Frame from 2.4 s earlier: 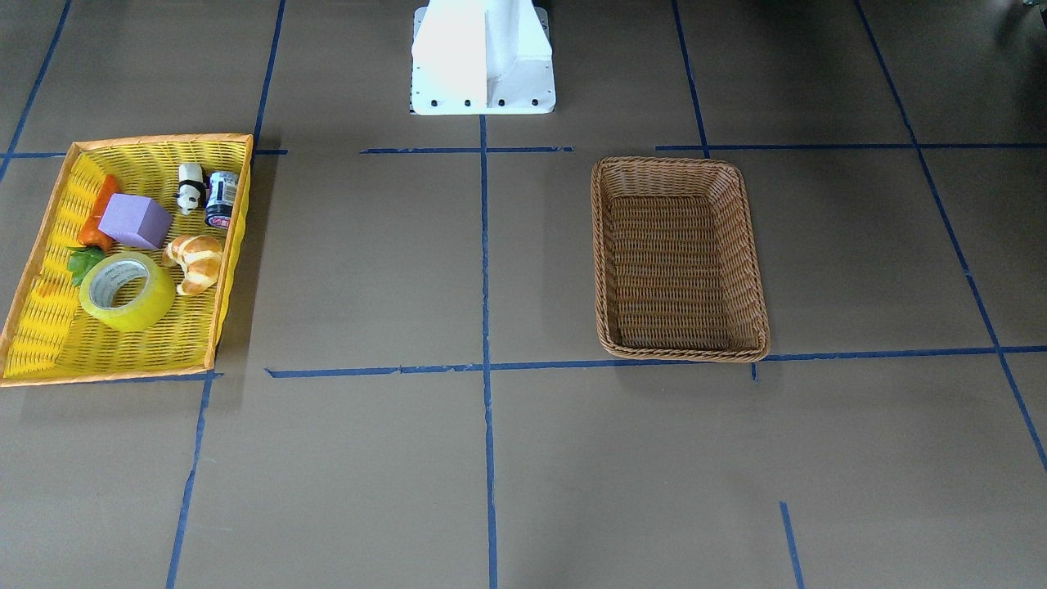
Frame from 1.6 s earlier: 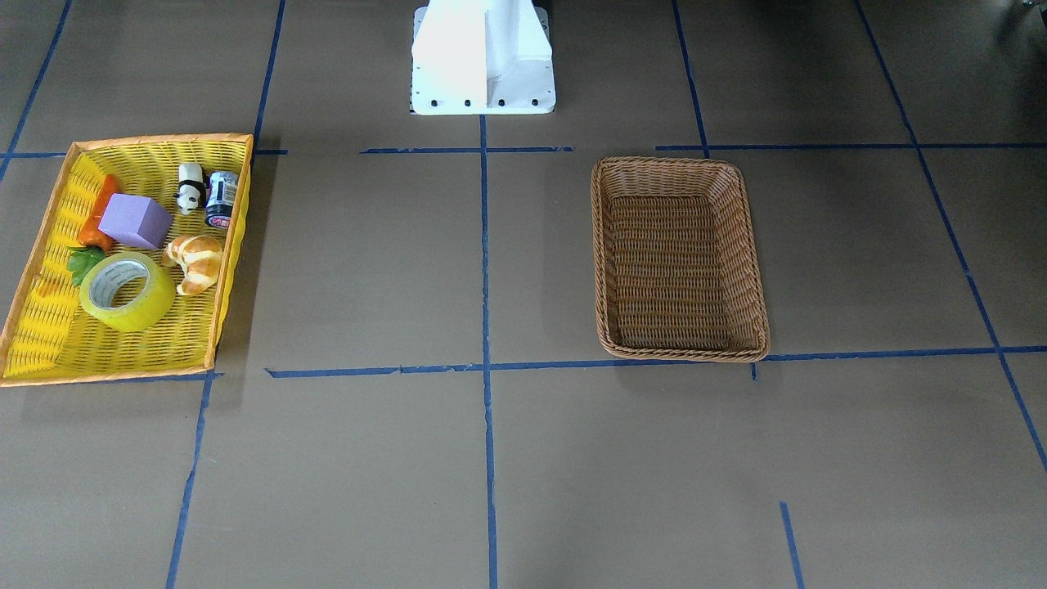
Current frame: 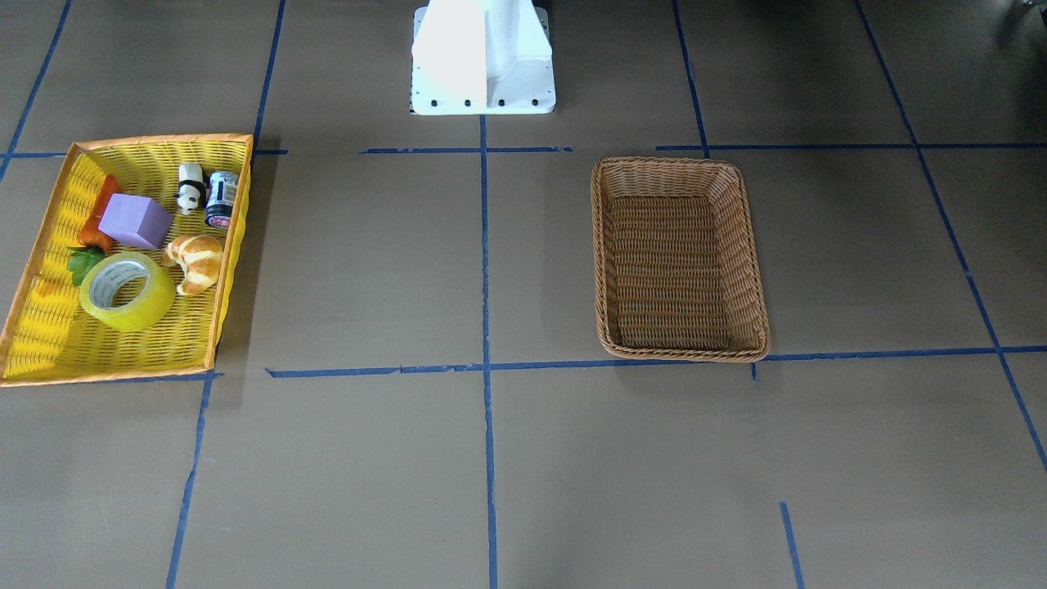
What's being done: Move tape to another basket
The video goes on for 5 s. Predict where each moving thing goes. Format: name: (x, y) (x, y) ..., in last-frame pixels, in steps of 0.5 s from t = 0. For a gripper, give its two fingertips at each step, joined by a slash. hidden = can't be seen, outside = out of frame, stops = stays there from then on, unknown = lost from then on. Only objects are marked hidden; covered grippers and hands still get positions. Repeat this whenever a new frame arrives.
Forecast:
yellow tape roll: (128, 291) (128, 291) (128, 291) (128, 291) (128, 291) (128, 292) (128, 293) (139, 292) (150, 292) (219, 264) (338, 214)
robot's left gripper: outside outside outside outside outside outside outside outside outside outside/(1010, 229) (897, 247)/(855, 236)
robot's right gripper: outside (44, 279)/outside (98, 287)/(34, 301) (117, 287)/(55, 301) (125, 289)/(65, 302) (125, 293)/(69, 305) (109, 301)/(96, 304) (80, 303)/(68, 306) (89, 301)/(78, 303) (213, 280)/(203, 281) (324, 225)/(316, 226)

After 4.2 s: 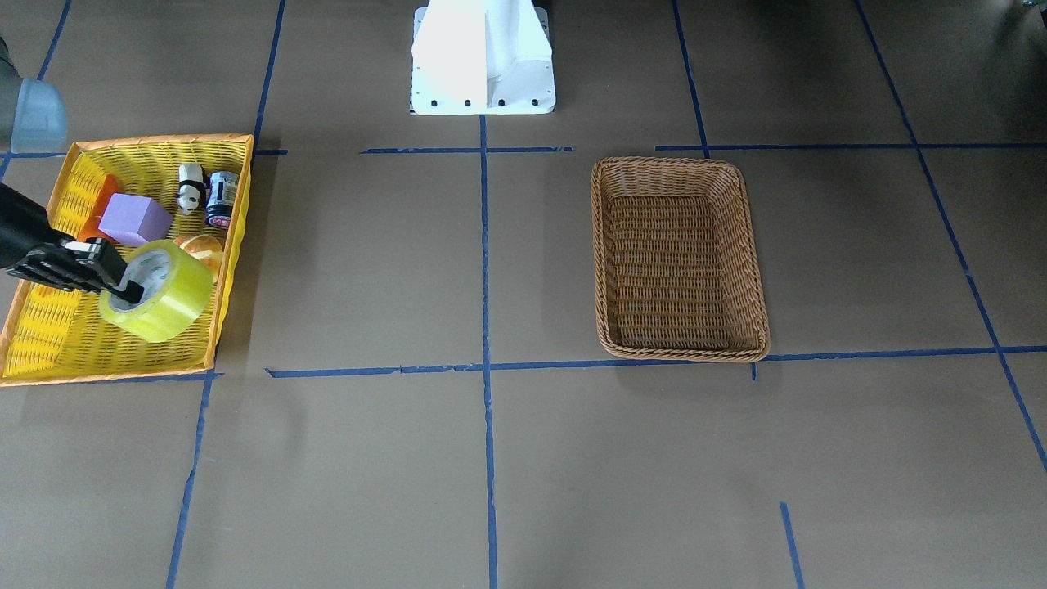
yellow tape roll: (155, 291) (274, 241) (371, 183) (420, 109) (446, 52) (457, 14) (468, 5) (476, 0) (480, 0) stops
robot's left gripper: outside (992, 252)/(942, 238) (807, 229)/(771, 220) (688, 165)/(662, 153) (615, 97)/(607, 73) (563, 5)/outside outside outside outside stops
robot's right gripper: (142, 296)/(131, 298) (268, 257)/(260, 258) (367, 191)/(359, 193) (420, 118)/(414, 122) (442, 59)/(438, 67) (457, 13)/(454, 22) outside/(464, 7) outside/(476, 3) outside/(479, 2) stops

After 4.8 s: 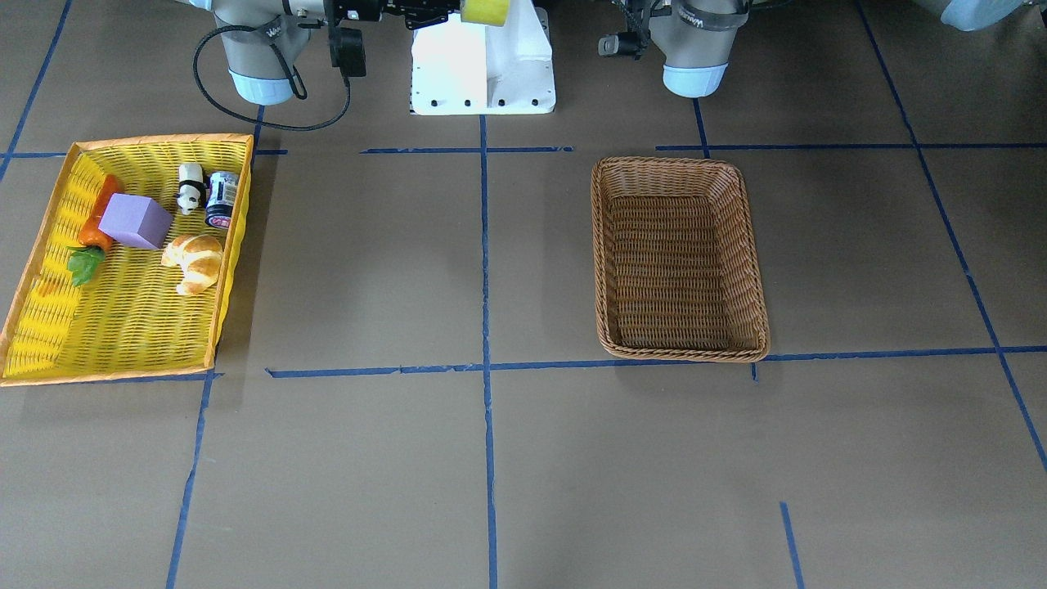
yellow tape roll: (484, 0) (487, 0) (489, 0) (492, 0) (520, 15) (550, 31) (582, 87) (614, 145) (645, 197) (676, 238) (684, 246)
robot's left gripper: outside outside outside outside outside (528, 7)/(530, 2) (569, 92)/(568, 88) (588, 154)/(582, 153) (618, 203)/(609, 202) (645, 237)/(634, 237) (654, 247)/(643, 247)
robot's right gripper: outside/(484, 1) outside outside/(488, 0) outside/(478, 13) outside/(474, 18) outside/(470, 24) (460, 39)/(444, 82) (405, 134)/(369, 163) (334, 222)/(282, 235) (236, 265)/(170, 280) (160, 277)/(87, 294)

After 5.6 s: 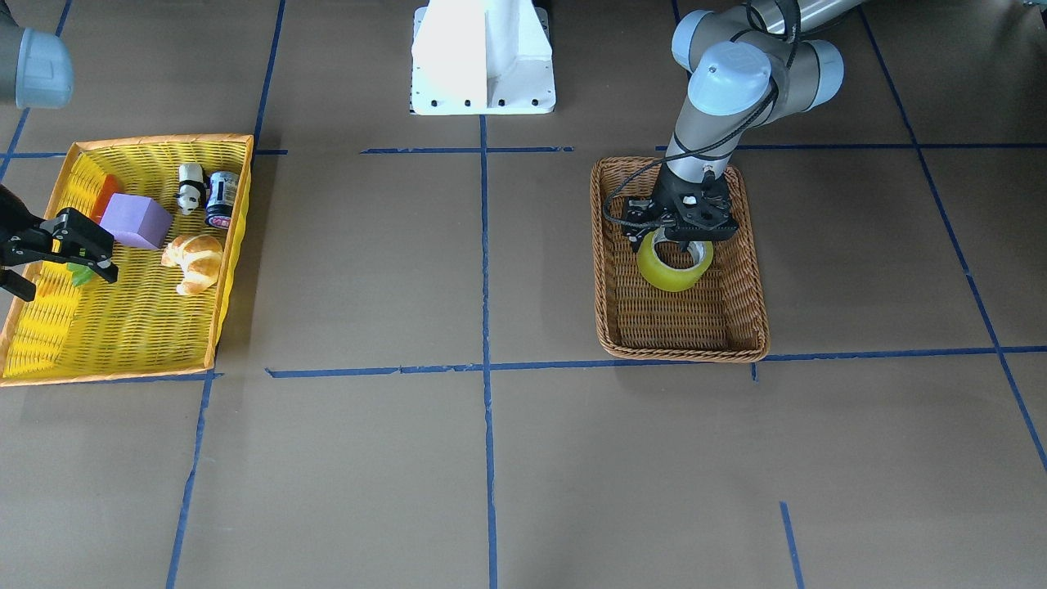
robot's left gripper: (678, 249)/(637, 248) (732, 232)/(672, 228) (864, 233)/(799, 222) (1006, 249)/(942, 236) outside/(1022, 244) outside outside outside stops
robot's right gripper: (115, 277)/(39, 295) (67, 274)/outside outside outside outside outside stops

